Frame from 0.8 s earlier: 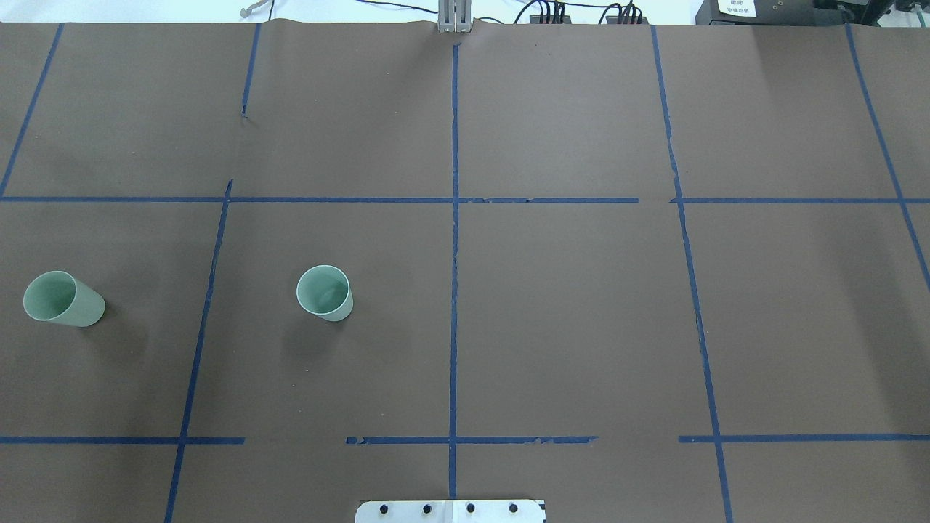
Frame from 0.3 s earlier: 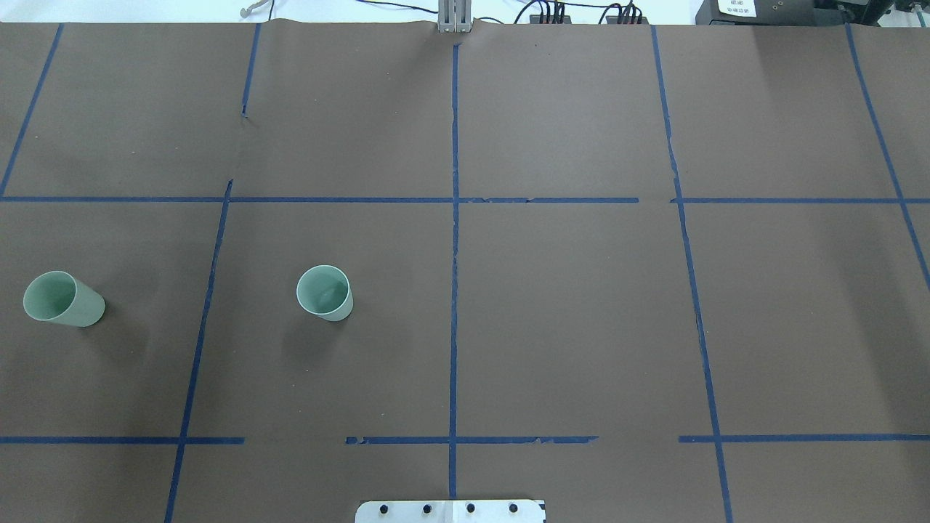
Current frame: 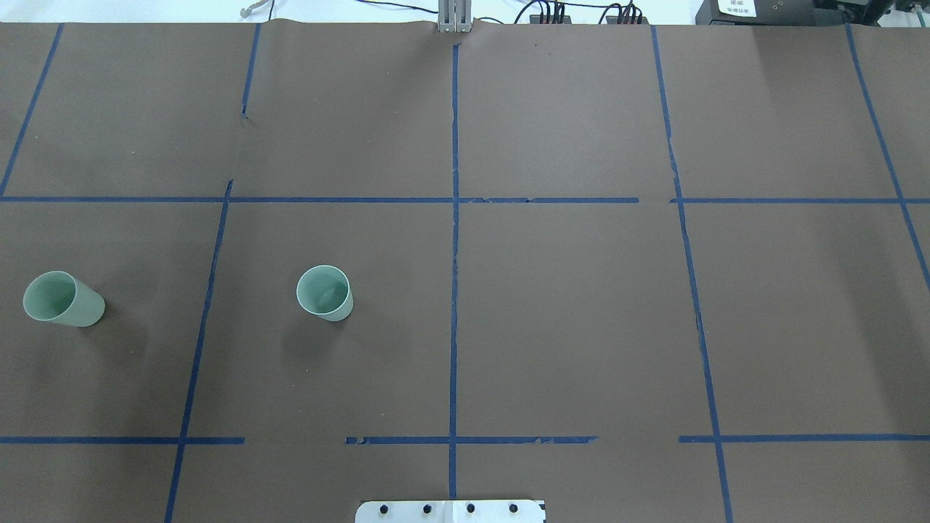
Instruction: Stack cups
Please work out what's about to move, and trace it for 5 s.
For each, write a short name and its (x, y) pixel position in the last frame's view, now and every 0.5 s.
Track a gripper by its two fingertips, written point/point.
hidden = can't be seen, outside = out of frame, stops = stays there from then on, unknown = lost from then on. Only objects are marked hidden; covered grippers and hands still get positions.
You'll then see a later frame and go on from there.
light green cup: (64, 299) (64, 299) (64, 299) (64, 299) (63, 298) (67, 293) (77, 281) (114, 261) (226, 226) (274, 251) (306, 268)
black robot gripper: outside outside outside (44, 278)/(0, 295) (36, 287)/(23, 292) (37, 284)/(25, 289) (44, 272)/(34, 277) (81, 255)/(72, 260) (195, 222)/(186, 228) (248, 247)/(239, 254) (283, 265)/(274, 272)

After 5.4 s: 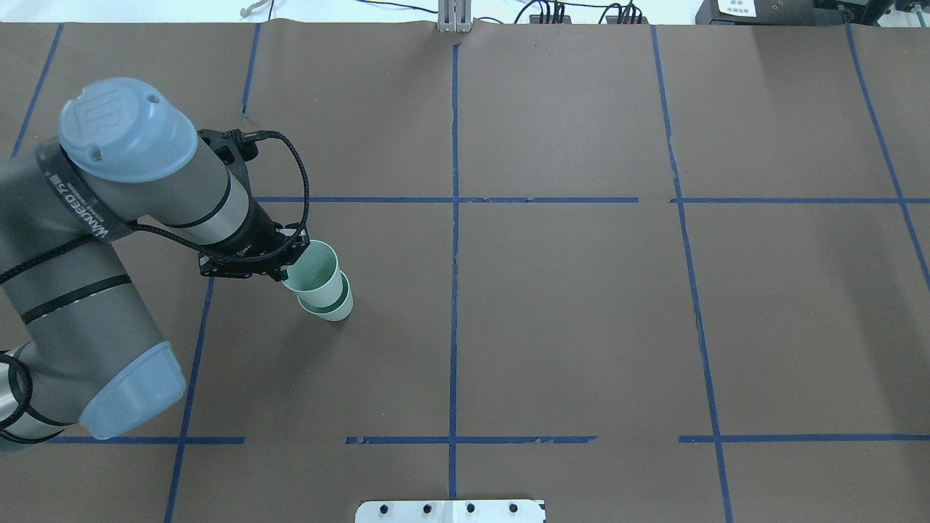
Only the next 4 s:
black robot gripper: (289, 270)/(280, 278) (303, 264)/(253, 280) (276, 255)/(205, 270) (158, 240)/(84, 240) outside outside outside outside outside

